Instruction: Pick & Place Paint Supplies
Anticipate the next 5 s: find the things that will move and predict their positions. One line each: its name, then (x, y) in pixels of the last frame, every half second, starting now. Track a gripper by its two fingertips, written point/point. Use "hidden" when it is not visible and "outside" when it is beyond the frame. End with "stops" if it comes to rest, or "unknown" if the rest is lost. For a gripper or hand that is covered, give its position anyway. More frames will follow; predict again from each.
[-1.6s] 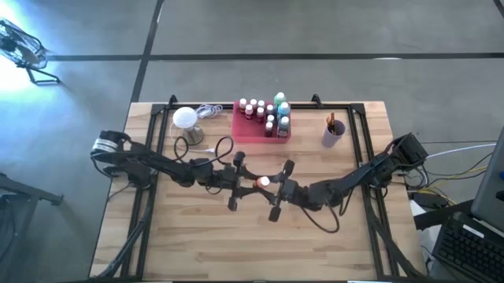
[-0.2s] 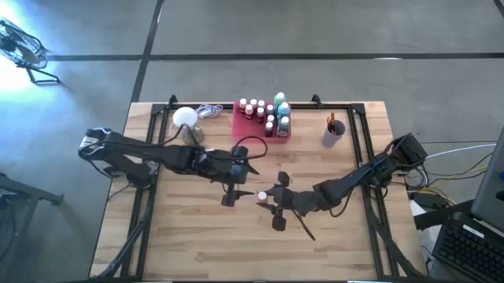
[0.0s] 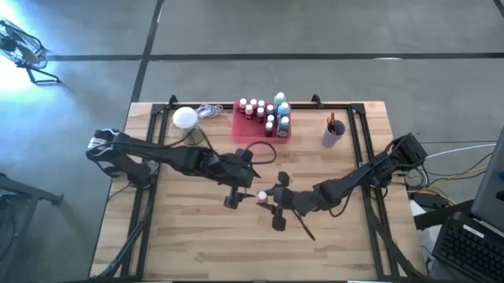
robot's left gripper: (260, 176)/(255, 195) (264, 183)/(257, 200) (266, 191)/(257, 207) (269, 190)/(260, 207) (268, 189)/(260, 205) (267, 192)/(261, 203) (265, 196)/(262, 202) (260, 193)/(257, 199) (250, 162)/(248, 168) (250, 129)/(250, 135) (248, 112)/(250, 118)
robot's right gripper: (256, 202)/(258, 194) (257, 202)/(259, 195) (258, 209)/(258, 201) (258, 207)/(259, 199) (258, 206)/(259, 199) (258, 206)/(259, 198) (258, 206)/(259, 199) (258, 207)/(259, 196) (263, 205)/(266, 193) (280, 182)/(287, 173) (289, 177)/(297, 168)

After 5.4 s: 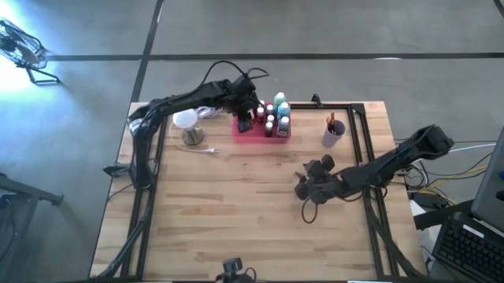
robot's left gripper: (249, 112)/(250, 118) (250, 118)/(251, 123) (249, 118)/(251, 124) (249, 109)/(251, 120) (244, 93)/(247, 105) (249, 140)/(249, 147) (226, 152)/(226, 153) (218, 151)/(218, 152) (217, 155)/(217, 156) (205, 166)/(205, 167) (204, 162)/(204, 162)
robot's right gripper: (296, 172)/(302, 166) (297, 171)/(303, 164) (297, 169)/(303, 162) (297, 166)/(303, 161) (298, 165)/(303, 161) (288, 172)/(289, 171) (288, 174)/(288, 174) (302, 166)/(302, 166) (304, 161)/(304, 161) (307, 159)/(307, 159) (315, 153)/(315, 153)

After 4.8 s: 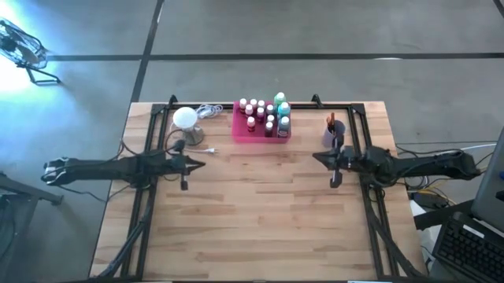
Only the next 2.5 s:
robot's left gripper: (205, 164)/(205, 165) (202, 161)/(202, 162) (198, 181)/(198, 182) stops

